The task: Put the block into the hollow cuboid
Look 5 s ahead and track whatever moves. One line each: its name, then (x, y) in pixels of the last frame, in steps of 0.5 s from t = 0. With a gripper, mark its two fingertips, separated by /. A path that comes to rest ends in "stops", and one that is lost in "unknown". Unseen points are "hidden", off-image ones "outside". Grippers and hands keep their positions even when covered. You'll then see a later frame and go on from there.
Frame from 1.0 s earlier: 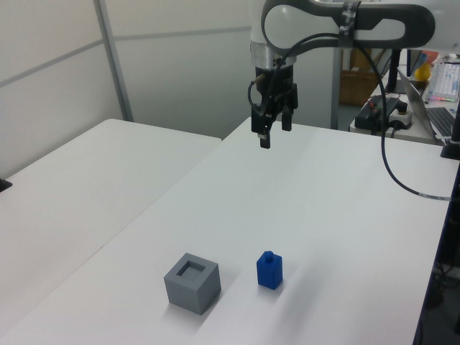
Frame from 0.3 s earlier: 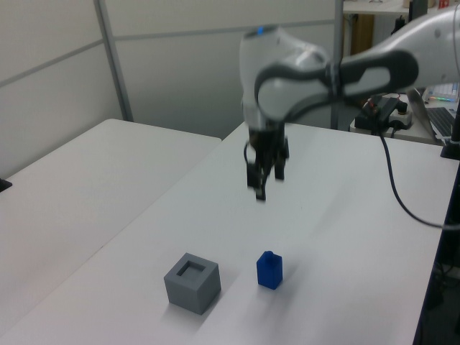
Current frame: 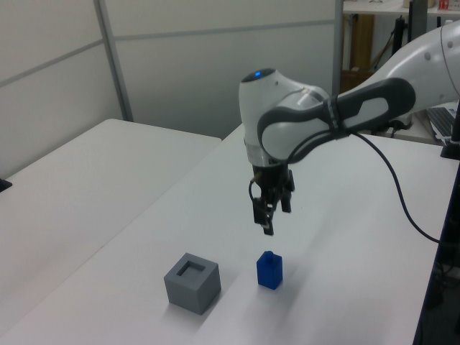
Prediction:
blue block: (270, 270) (270, 270) (270, 270) (269, 267) (262, 252) (226, 217) (198, 243) (196, 250) (193, 258) (188, 262) (187, 261)
gripper: (286, 213)/(269, 234) (283, 242)/(263, 264) (281, 254)/(264, 275) (277, 260)/(265, 276) (269, 241)/(259, 253) (234, 207)/(222, 218) (203, 235)/(191, 248) (201, 241)/(188, 253) (201, 249)/(187, 261) (194, 253)/(179, 265) (193, 251)/(180, 264)

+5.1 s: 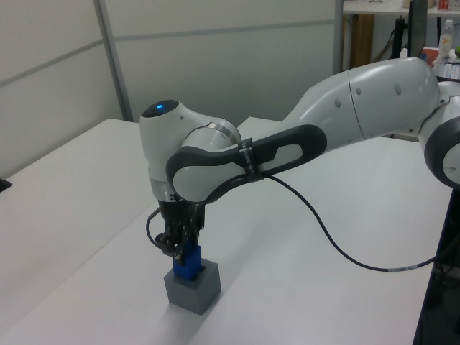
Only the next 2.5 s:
gripper: (193, 250)/(180, 263) (201, 254)/(189, 267) (205, 241)/(184, 265) (251, 164)/(229, 184) (291, 133)/(269, 151) (306, 122)/(283, 139)

